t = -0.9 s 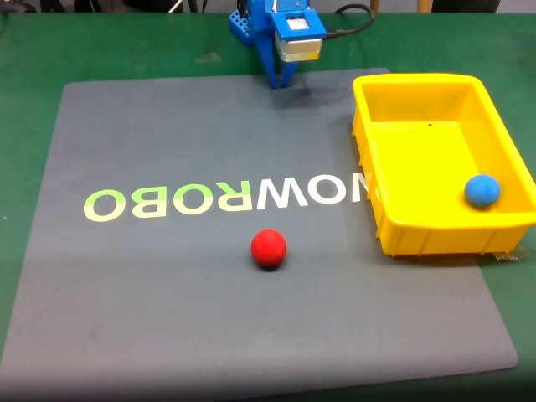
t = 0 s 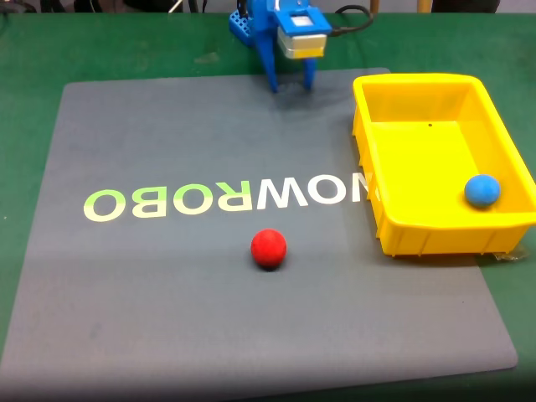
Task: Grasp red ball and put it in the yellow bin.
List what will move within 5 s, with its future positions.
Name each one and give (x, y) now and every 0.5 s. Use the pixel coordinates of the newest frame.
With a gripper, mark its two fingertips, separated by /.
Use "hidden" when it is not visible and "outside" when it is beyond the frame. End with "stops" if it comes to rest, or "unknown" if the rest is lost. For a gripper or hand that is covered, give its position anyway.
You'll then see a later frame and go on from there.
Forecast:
red ball: (269, 248) (269, 248) (269, 248) (269, 248) (269, 248) (265, 248) (269, 230) (330, 158) (377, 158) (424, 159) (458, 166)
blue gripper: (276, 92)/(308, 89) (258, 135)/(304, 131) (240, 177)/(299, 174) (227, 216)/(295, 213) (233, 244)/(295, 240) (240, 265)/(286, 263) (252, 247)/(284, 247) (313, 171)/(355, 167) (371, 133)/(426, 115) (429, 95)/(497, 64) (410, 71)/(474, 47)

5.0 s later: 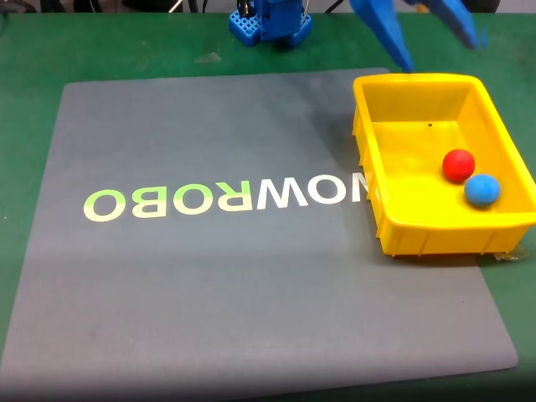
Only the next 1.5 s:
blue gripper: (410, 71)/(474, 47) (317, 82)/(334, 77) (281, 91)/(288, 89) (273, 89)/(281, 88)

